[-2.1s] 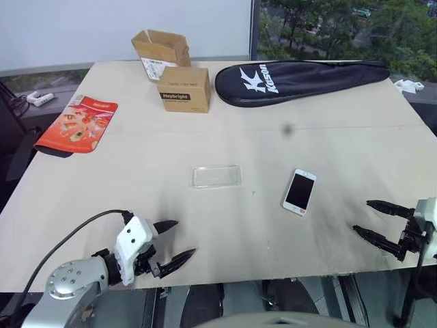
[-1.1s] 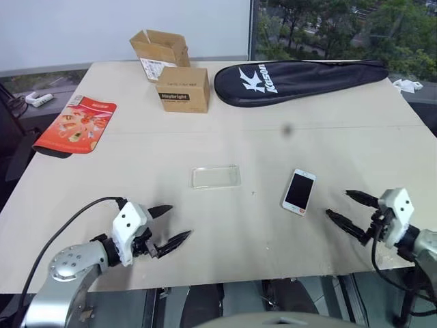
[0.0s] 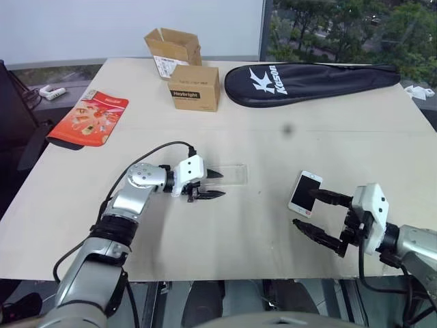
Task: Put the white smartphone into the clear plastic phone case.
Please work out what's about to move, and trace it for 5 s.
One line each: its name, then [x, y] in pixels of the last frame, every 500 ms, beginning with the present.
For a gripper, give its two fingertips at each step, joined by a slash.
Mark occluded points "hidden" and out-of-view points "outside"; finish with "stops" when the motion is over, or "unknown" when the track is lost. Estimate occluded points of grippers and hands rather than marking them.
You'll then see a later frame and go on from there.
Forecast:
white smartphone: [305, 193] [305, 193] [305, 193] [305, 193] [305, 193] [306, 194] [313, 199] [313, 206] [313, 205] [311, 204] [306, 194]
clear plastic phone case: [223, 175] [233, 188] [244, 202] [245, 203] [246, 203] [247, 203] [249, 202] [249, 202] [249, 202] [247, 203] [245, 201]
left gripper: [224, 176]/[226, 193] [236, 196]/[237, 202] [244, 207]/[245, 213] [234, 193]/[237, 207] [224, 178]/[230, 201] [218, 170]/[225, 198] [221, 172]/[228, 202] [233, 172]/[238, 206] [235, 174]/[238, 209] [233, 173]/[235, 208] [229, 168]/[233, 202]
right gripper: [308, 193]/[292, 221] [312, 191]/[295, 220] [316, 190]/[299, 216] [316, 191]/[297, 204] [316, 192]/[295, 193] [318, 190]/[298, 180] [328, 197]/[310, 186] [330, 201]/[321, 202] [324, 199]/[307, 219] [318, 199]/[306, 217] [310, 185]/[299, 201]

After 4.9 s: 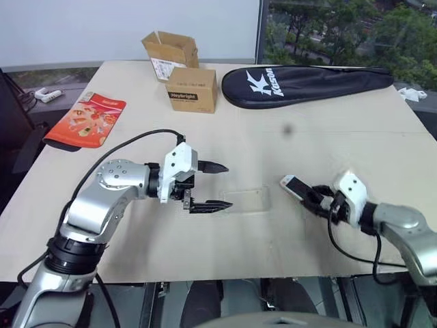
white smartphone: [306, 195] [309, 193] [310, 193] [309, 192] [286, 181] [271, 190] [262, 198] [256, 202] stops
left gripper: [229, 169]/[234, 204] [227, 163]/[233, 196] [226, 163]/[231, 196] [225, 163]/[230, 196] [227, 159]/[232, 189] [238, 168]/[239, 184] [245, 196]/[245, 199] [238, 204]/[238, 207] [236, 205]/[236, 208] [236, 202]/[236, 204] [225, 200]/[225, 202]
right gripper: [311, 188]/[300, 202] [309, 174]/[294, 195] [313, 184]/[298, 203] [311, 184]/[298, 200] [286, 171]/[278, 193] [268, 177]/[268, 203] [259, 185]/[260, 211] [252, 189]/[256, 215] [256, 184]/[259, 212] [272, 180]/[273, 198] [286, 184]/[286, 186]

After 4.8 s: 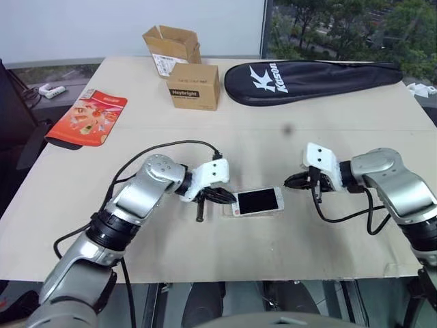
white smartphone: [257, 202] [259, 202] [261, 202] [262, 202] [261, 202] [260, 203] [262, 206] [263, 211] [263, 214] [264, 217] [264, 220]
clear plastic phone case: [248, 204] [249, 204] [252, 205] [253, 205] [255, 207] [257, 209] [258, 211] [259, 215] [260, 217] [260, 219] [260, 221]
left gripper: [236, 199]/[236, 202] [208, 202]/[208, 204] [220, 200]/[219, 202] [227, 199]/[226, 202] [229, 199]/[229, 202] [231, 200]/[231, 203] [233, 204]/[233, 206] stops
right gripper: [284, 182]/[284, 184] [289, 187]/[289, 189] [291, 191]/[291, 194] [289, 195]/[289, 197] [283, 197]/[283, 200] [279, 192]/[279, 194] [278, 177]/[278, 180] [281, 191]/[281, 193] [285, 199]/[285, 202] [288, 204]/[288, 206] [289, 206]/[289, 208]

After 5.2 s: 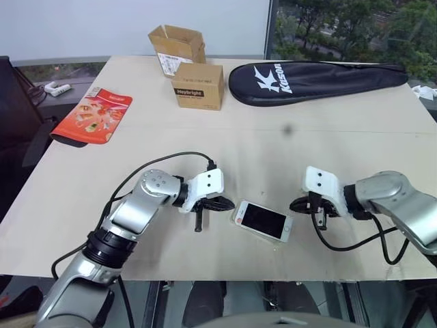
white smartphone: [264, 221] [264, 221] [264, 221] [264, 221] [264, 221] [264, 220] [264, 220] [266, 216] [267, 210] [269, 203] [270, 203]
clear plastic phone case: [260, 222] [260, 222] [260, 222] [260, 222] [260, 222] [260, 222] [260, 222] [261, 218] [263, 212] [265, 204] [266, 204]
left gripper: [235, 205]/[235, 208] [236, 205]/[236, 208] [231, 200]/[230, 203] [225, 195]/[225, 198] [229, 196]/[228, 198] [233, 197]/[232, 200] [237, 198]/[236, 201] [237, 198]/[236, 201] [235, 196]/[235, 199] [233, 195]/[232, 198] [234, 201]/[234, 204]
right gripper: [290, 206]/[290, 208] [294, 206]/[294, 208] [290, 206]/[286, 223] [287, 206]/[278, 238] [286, 207]/[277, 238] [286, 208]/[275, 239] [285, 210]/[273, 239] [285, 208]/[272, 235] [288, 202]/[274, 228] [301, 194]/[288, 219] [294, 194]/[288, 212]

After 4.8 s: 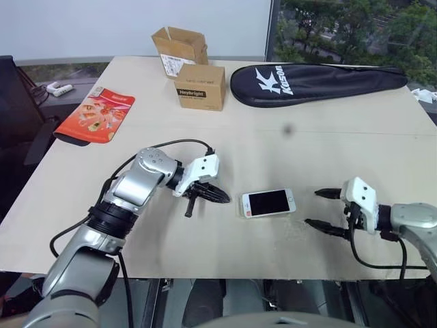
clear plastic phone case: [265, 204] [268, 204] [268, 204] [268, 204] [270, 205] [272, 205] [273, 206] stops
left gripper: [230, 200]/[229, 202] [241, 204]/[240, 206] [241, 204]/[240, 206] [241, 204]/[240, 206] [242, 204]/[241, 206] [244, 203]/[243, 206] [246, 203]/[245, 206] [251, 204]/[250, 206] [258, 204]/[257, 207] [260, 203]/[260, 207] [252, 192]/[253, 201]
right gripper: [314, 193]/[304, 220] [265, 196]/[265, 199] [253, 198]/[253, 200] [248, 198]/[248, 201] [259, 195]/[259, 198] [286, 194]/[286, 197] [296, 204]/[296, 207] [298, 208]/[297, 211] [293, 207]/[292, 210] [293, 206]/[291, 210] [307, 198]/[301, 210]

